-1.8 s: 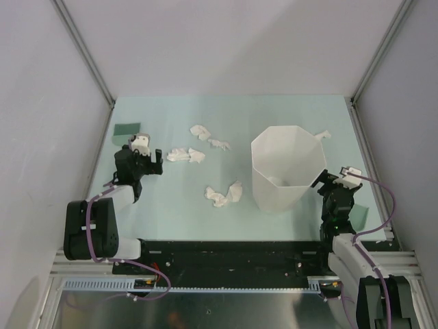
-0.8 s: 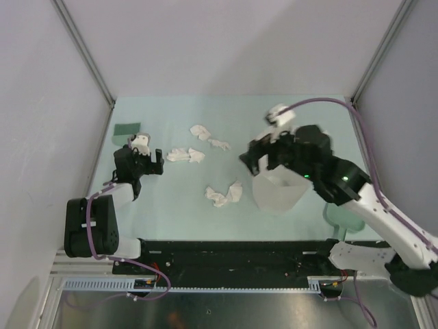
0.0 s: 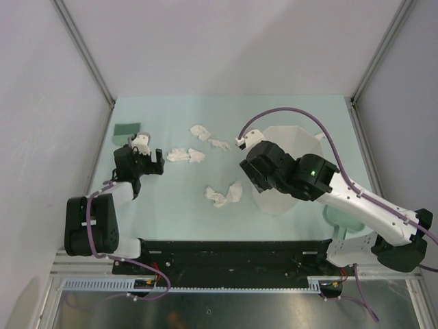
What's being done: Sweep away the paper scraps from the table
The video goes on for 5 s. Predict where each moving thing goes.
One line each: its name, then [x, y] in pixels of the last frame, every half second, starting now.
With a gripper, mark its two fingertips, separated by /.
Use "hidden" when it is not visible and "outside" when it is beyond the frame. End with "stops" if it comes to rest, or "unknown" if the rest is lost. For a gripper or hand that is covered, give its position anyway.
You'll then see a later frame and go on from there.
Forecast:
white octagonal bin: [287, 168] [285, 135] [275, 107] [267, 97] stops
green dustpan: [344, 215] [344, 215] [344, 215] [344, 215] [344, 215] [344, 215] [344, 215] [341, 214] [325, 209] [307, 204] [286, 201]
robot's right gripper: [255, 178]/[267, 169] [257, 160]/[257, 160] [244, 100]/[244, 100] [243, 104]/[244, 103] [242, 99]/[266, 86] [324, 126]/[348, 141] [339, 197]/[351, 219] [327, 205]/[338, 223] [290, 186]/[303, 197] [285, 191]/[295, 195] [269, 199]/[269, 199]

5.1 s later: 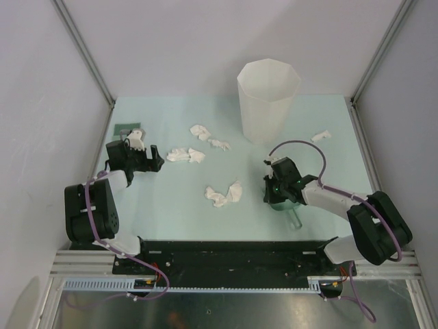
green dustpan: [283, 201] [276, 200] stops
green hand brush: [126, 138] [126, 138] [126, 138] [126, 138] [126, 138] [131, 136] [143, 122] [169, 128] [197, 130] [203, 136] [220, 119]
robot's left gripper: [145, 158]/[163, 160] [146, 158]/[164, 160] [134, 132]/[156, 136] [111, 155]/[129, 154] [119, 150]/[134, 149] [129, 149]/[129, 149] [144, 136]/[144, 136] [168, 144]/[168, 144] [186, 150]/[186, 150] [191, 156]/[192, 156] [185, 140]/[199, 156]
robot's right gripper: [264, 201]/[264, 201] [248, 200]/[266, 191] [253, 181]/[273, 173] [253, 185]/[273, 176] [252, 186]/[272, 177] [252, 187]/[272, 178] [250, 186]/[270, 177] [212, 172]/[233, 159] [216, 131]/[235, 129] [202, 144]/[208, 144] [214, 131]/[214, 130]

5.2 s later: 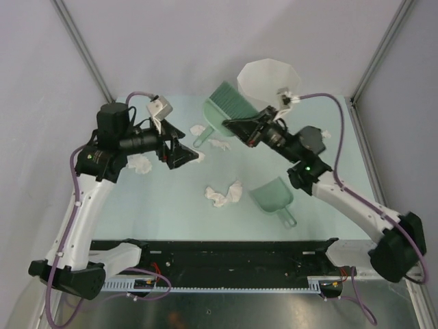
green dustpan: [274, 199] [274, 199] [274, 199] [274, 199] [274, 199] [274, 198] [248, 187] [186, 180] [173, 199] [178, 196] [181, 194]
green hand brush: [225, 114] [233, 118] [233, 118] [181, 117] [158, 130] [151, 133] [144, 135] [135, 142] [136, 151] [147, 161] [160, 173]
crumpled paper scrap: [140, 164] [140, 164] [140, 164] [140, 164] [140, 164] [140, 164] [140, 164] [140, 164] [145, 167] [159, 177] [177, 192]
robot's left gripper: [187, 136]/[199, 154] [197, 143]/[198, 152] [201, 147]/[201, 147] [163, 146]/[163, 146] [146, 151]/[146, 151] [136, 155]/[136, 155] [130, 155]/[130, 155] [114, 161]/[114, 161] [121, 167]/[121, 167] [135, 180]/[135, 180] [144, 192]/[144, 192]
robot's right gripper: [224, 121]/[224, 121] [229, 125]/[229, 125] [229, 126]/[230, 124] [253, 161]/[277, 161] [276, 221]/[301, 219] [270, 223]/[292, 222] [278, 213]/[283, 213] [195, 207]/[198, 202] [199, 212]/[202, 207] [202, 211]/[204, 206] [204, 209]/[207, 205]

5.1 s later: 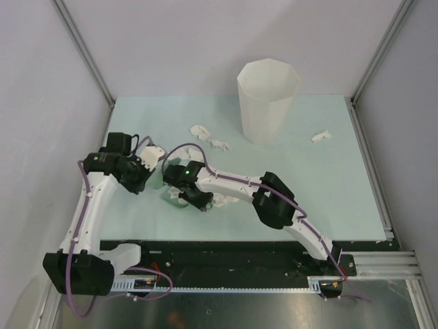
green dustpan: [181, 193] [186, 171] [204, 116] [269, 56] [274, 49] [282, 43] [213, 93] [233, 205] [247, 231] [243, 221] [238, 222]
green hand brush: [161, 174] [149, 162] [146, 165] [146, 166] [146, 166] [146, 166] [154, 166] [178, 170] [194, 179] [216, 193] [210, 186]
crumpled paper scrap: [179, 194] [183, 171] [196, 119] hidden [260, 63] hidden hidden hidden hidden hidden hidden
crumpled paper scrap: [216, 197] [216, 197] [216, 197] [216, 197] [216, 197] [216, 197] [216, 197] [216, 197] [216, 198] [228, 212] [231, 225]
robot's left gripper: [143, 189]/[143, 189] [124, 171]/[124, 171] [131, 182]/[131, 182] [133, 182]/[133, 182] [133, 183]/[133, 183] [133, 183]/[133, 183] [139, 181]/[139, 181] [160, 183]/[160, 183] [173, 187]/[173, 187] [197, 199]/[197, 199] [195, 195]/[195, 195]
robot's right gripper: [206, 209]/[209, 205] [212, 196]/[215, 191] [234, 137]/[238, 133] [287, 88]/[293, 84] [302, 66]/[304, 61] [313, 54]/[314, 49] [241, 113]/[245, 108] [257, 229]/[262, 225] [266, 255]/[271, 252] [259, 246]/[264, 243] [257, 243]/[261, 240]

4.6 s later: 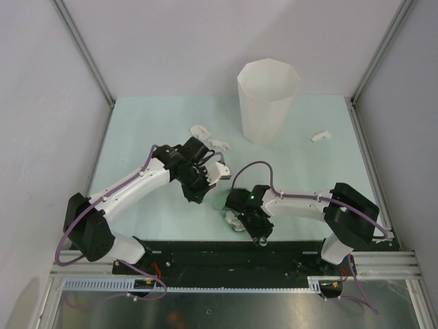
green dustpan: [242, 218] [236, 224] [232, 218] [242, 148] [284, 64] [287, 55] [267, 58] [243, 74] [234, 159] [248, 230] [250, 227]
green hand brush: [222, 200] [205, 179] [191, 162] [186, 160] [186, 163] [185, 165] [186, 165] [186, 165] [191, 166] [200, 167] [217, 182]
crumpled paper scrap: [235, 221] [230, 226] [226, 218] [227, 167] hidden hidden hidden hidden hidden hidden hidden
robot's left gripper: [201, 202]/[201, 202] [186, 183]/[186, 183] [170, 174]/[170, 174] [167, 173]/[167, 173] [166, 175]/[166, 175] [166, 177]/[166, 177] [166, 177]/[166, 177] [167, 177]/[167, 177] [169, 178]/[169, 178] [180, 176]/[180, 176] [192, 184]/[192, 184]
robot's right gripper: [258, 243]/[263, 240] [255, 244]/[260, 241] [251, 248]/[256, 244] [254, 173]/[260, 170] [302, 95]/[308, 92] [315, 70]/[317, 65] [324, 57]/[325, 52] [274, 95]/[279, 90] [257, 198]/[261, 194] [268, 257]/[273, 254] [268, 256]/[273, 253]

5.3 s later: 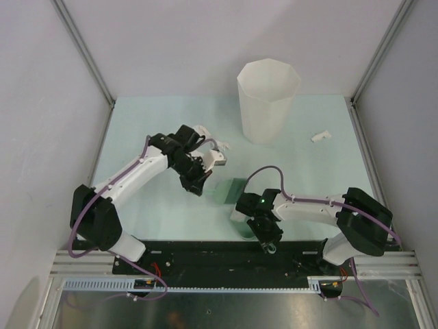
green dustpan: [250, 224] [248, 219] [260, 168] [274, 104] [311, 62] [298, 40] [285, 47] [282, 59] [276, 55] [234, 68] [222, 138]
green hand brush: [227, 191] [217, 174] [204, 167] [198, 169] [194, 169] [194, 169] [194, 169] [193, 169] [190, 168] [187, 151] [185, 134]
crumpled paper scrap: [239, 214] [247, 223] hidden hidden hidden [299, 49] hidden hidden hidden hidden hidden
robot's left gripper: [201, 194]/[201, 194] [190, 183]/[190, 183] [176, 175]/[176, 175] [174, 181]/[174, 181] [172, 181]/[172, 181] [172, 181]/[172, 181] [171, 182]/[171, 182] [170, 181]/[170, 181] [168, 180]/[168, 180] [168, 167]/[168, 167] [166, 147]/[166, 147]
robot's right gripper: [266, 250]/[271, 247] [264, 245]/[269, 243] [260, 220]/[265, 217] [274, 145]/[281, 142] [324, 93]/[331, 90] [327, 54]/[329, 49] [319, 51]/[319, 47] [316, 55]/[316, 50] [308, 46]/[308, 41] [272, 60]/[277, 55] [234, 163]/[238, 159]

